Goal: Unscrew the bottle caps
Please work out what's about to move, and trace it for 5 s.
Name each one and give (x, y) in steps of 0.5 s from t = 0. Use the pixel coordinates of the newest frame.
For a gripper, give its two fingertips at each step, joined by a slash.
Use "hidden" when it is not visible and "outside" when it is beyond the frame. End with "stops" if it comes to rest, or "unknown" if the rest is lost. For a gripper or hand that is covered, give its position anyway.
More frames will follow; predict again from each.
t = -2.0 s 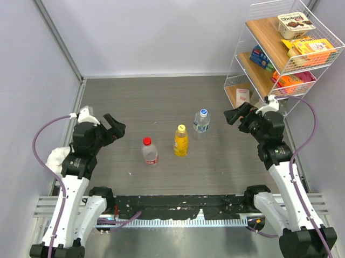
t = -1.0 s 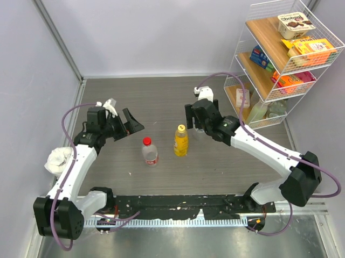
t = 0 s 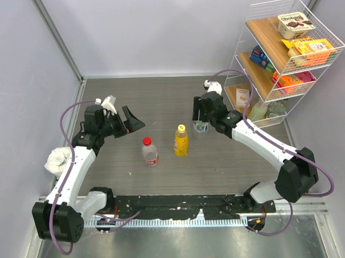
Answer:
clear water bottle with blue-green label: (201, 125) (201, 124) (198, 102) (183, 98) (163, 114) (158, 119) (158, 118) (156, 116) (157, 116) (158, 116) (158, 112)
white bottle cap with blue top: hidden hidden hidden hidden (171, 93) (168, 92) (167, 90) (167, 89) (167, 89) (168, 88) (167, 86)
robot's left gripper: (130, 129)/(144, 124) (129, 129)/(143, 124) (126, 112)/(140, 111) (131, 104)/(143, 109) (139, 109)/(146, 120) (149, 118)/(152, 131) (152, 124)/(156, 136) (156, 132)/(161, 141) (155, 129)/(161, 139) (157, 131)/(162, 139) (152, 125)/(161, 130)
robot's right gripper: (195, 112)/(210, 112) (200, 111)/(207, 111) (199, 89)/(207, 89) (193, 70)/(200, 68) (168, 97)/(170, 93) (163, 96)/(164, 93) (163, 93)/(164, 90) (162, 90)/(165, 89) (163, 91)/(165, 89) (163, 93)/(168, 90) (174, 76)/(181, 76)

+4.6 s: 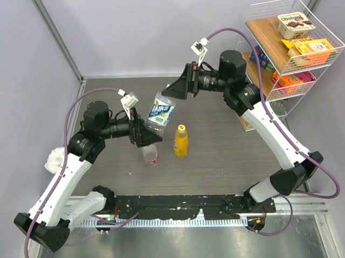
clear water bottle with blue-green label: (158, 116) (157, 111) (157, 107) (159, 110) (159, 110) (160, 111) (161, 112) (166, 113) (172, 112) (175, 112) (170, 110)
white bottle cap with blue top: (169, 88) (166, 85) (163, 82) hidden hidden hidden hidden hidden (179, 85) (182, 82) (177, 82)
robot's left gripper: (157, 130)/(162, 138) (149, 124)/(159, 128) (149, 125)/(161, 129) (148, 128)/(161, 132) (148, 129)/(162, 133) (148, 129)/(162, 133) (149, 130)/(162, 134) (154, 130)/(167, 135) (171, 132)/(179, 137) (176, 133)/(181, 139) (173, 133)/(180, 139)
robot's right gripper: (163, 92)/(170, 88) (175, 74)/(182, 76) (160, 80)/(174, 82) (158, 86)/(169, 89) (159, 86)/(170, 90) (162, 86)/(167, 89) (163, 88)/(168, 89) (169, 85)/(172, 86) (177, 82)/(176, 80) (179, 80)/(178, 78) (178, 77)/(182, 74)

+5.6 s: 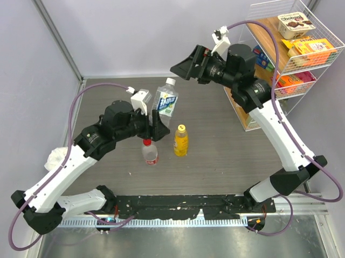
clear water bottle with blue-green label: (164, 107) (161, 106) (164, 108) (165, 109) (165, 110) (165, 110) (169, 110) (173, 112) (177, 115) (172, 115) (166, 111)
white bottle cap with blue top: (170, 82) (166, 82) (169, 84) hidden (169, 86) (169, 87) (174, 85) (179, 85) (185, 89) (179, 92) (172, 89)
robot's left gripper: (157, 126)/(169, 130) (149, 125)/(163, 129) (149, 125)/(164, 130) (150, 126)/(165, 131) (150, 126)/(165, 131) (148, 127)/(163, 132) (157, 128)/(171, 133) (168, 131)/(179, 138) (168, 134)/(179, 142) (160, 134)/(174, 140) (150, 130)/(165, 135)
robot's right gripper: (172, 69)/(186, 72) (162, 73)/(181, 76) (158, 79)/(171, 82) (161, 85)/(171, 88) (165, 83)/(170, 84) (164, 84)/(169, 86) (170, 81)/(172, 81) (177, 81)/(177, 79) (179, 81)/(182, 74) (180, 62)/(192, 66) (162, 78)/(179, 82)

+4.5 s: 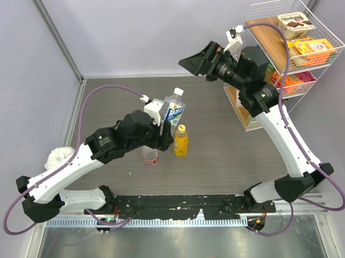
clear water bottle with blue-green label: (171, 114) (166, 111) (164, 110) (163, 110) (163, 111) (167, 112) (170, 112) (172, 114) (170, 113) (167, 111) (166, 110)
white bottle cap with blue top: (178, 92) (171, 89) hidden hidden (168, 87) (172, 85) (175, 83) (177, 87) (176, 89) hidden hidden
robot's left gripper: (159, 134)/(173, 139) (149, 129)/(164, 134) (145, 128)/(160, 133) (144, 129)/(159, 134) (146, 129)/(161, 134) (158, 129)/(172, 135) (166, 130)/(178, 136) (165, 134)/(177, 140) (159, 133)/(173, 139) (152, 127)/(167, 132) (150, 126)/(165, 132)
robot's right gripper: (179, 63)/(192, 67) (161, 79)/(178, 83) (162, 84)/(174, 86) (162, 88)/(168, 90) (164, 86)/(168, 88) (169, 82)/(171, 82) (173, 80)/(173, 79) (180, 79)/(180, 74) (183, 64)/(194, 67) (163, 81)/(179, 85) (165, 84)/(173, 86)

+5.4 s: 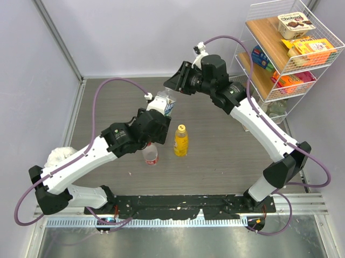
clear water bottle with blue-green label: (166, 110) (166, 111) (171, 111) (173, 113) (172, 114) (167, 112) (162, 109) (161, 108) (162, 109) (164, 110) (167, 112)
white bottle cap with blue top: (169, 88) (170, 88) (177, 84) (179, 85) (179, 89) (173, 89) (167, 86) (166, 85) (166, 85) (169, 85) (174, 81)
robot's left gripper: (149, 127)/(164, 132) (152, 128)/(167, 134) (163, 127)/(176, 134) (166, 128)/(178, 135) (163, 132)/(175, 139) (152, 129)/(167, 135) (143, 124)/(158, 130) (143, 124)/(158, 129) (142, 125)/(158, 130) (151, 127)/(166, 133) (169, 131)/(181, 138)
robot's right gripper: (165, 85)/(170, 86) (167, 84)/(170, 85) (173, 81)/(172, 79) (176, 81)/(174, 79) (179, 72)/(181, 70) (178, 64)/(189, 69) (162, 79)/(176, 84) (160, 81)/(167, 84) (160, 82)/(164, 84) (165, 82)/(167, 82) (173, 83)/(172, 81)

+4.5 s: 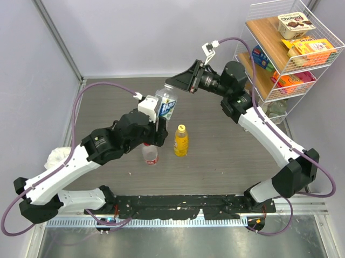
clear water bottle with blue-green label: (165, 110) (167, 113) (169, 115) (170, 118) (168, 117) (167, 117) (166, 116) (165, 116) (165, 116) (170, 116) (176, 117)
white bottle cap with blue top: (169, 85) (175, 81) (180, 77) (186, 73) hidden hidden hidden (210, 132) (212, 131) stops
robot's left gripper: (152, 127)/(167, 133) (169, 131)/(181, 139) (168, 132)/(180, 140) (164, 136)/(177, 143) (162, 135)/(174, 142) (161, 134)/(174, 141) (160, 133)/(173, 140) (160, 133)/(173, 140) (160, 133)/(173, 140) (164, 134)/(176, 141) (168, 134)/(181, 141)
robot's right gripper: (166, 82)/(168, 82) (173, 83)/(172, 81) (174, 84)/(173, 82) (185, 71)/(186, 70) (186, 76)/(189, 75) (194, 104)/(199, 105) (202, 132)/(208, 132) (199, 128)/(215, 130) (197, 104)/(213, 105) (189, 94)/(198, 88) (180, 89)/(187, 87)

